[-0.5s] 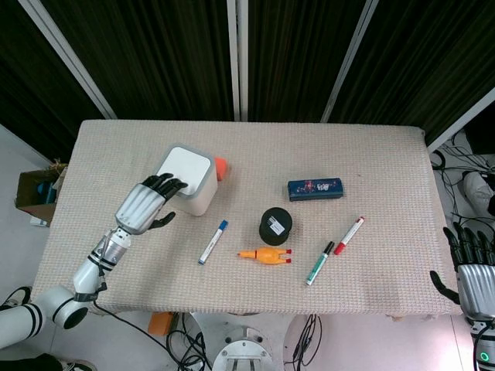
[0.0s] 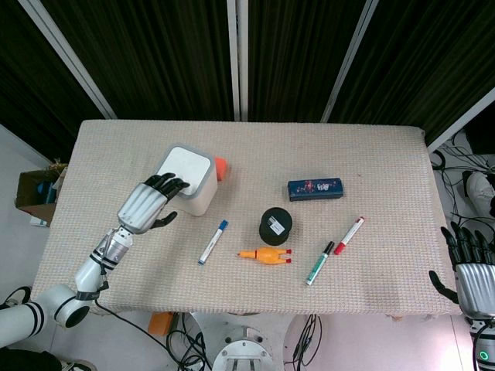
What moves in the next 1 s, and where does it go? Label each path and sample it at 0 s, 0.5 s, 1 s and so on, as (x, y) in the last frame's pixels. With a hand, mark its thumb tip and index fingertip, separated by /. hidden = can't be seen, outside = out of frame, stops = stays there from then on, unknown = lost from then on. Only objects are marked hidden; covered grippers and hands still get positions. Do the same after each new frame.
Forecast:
left robot hand: (176, 213)/(189, 185) (177, 214)/(190, 186) (168, 207)/(180, 178)

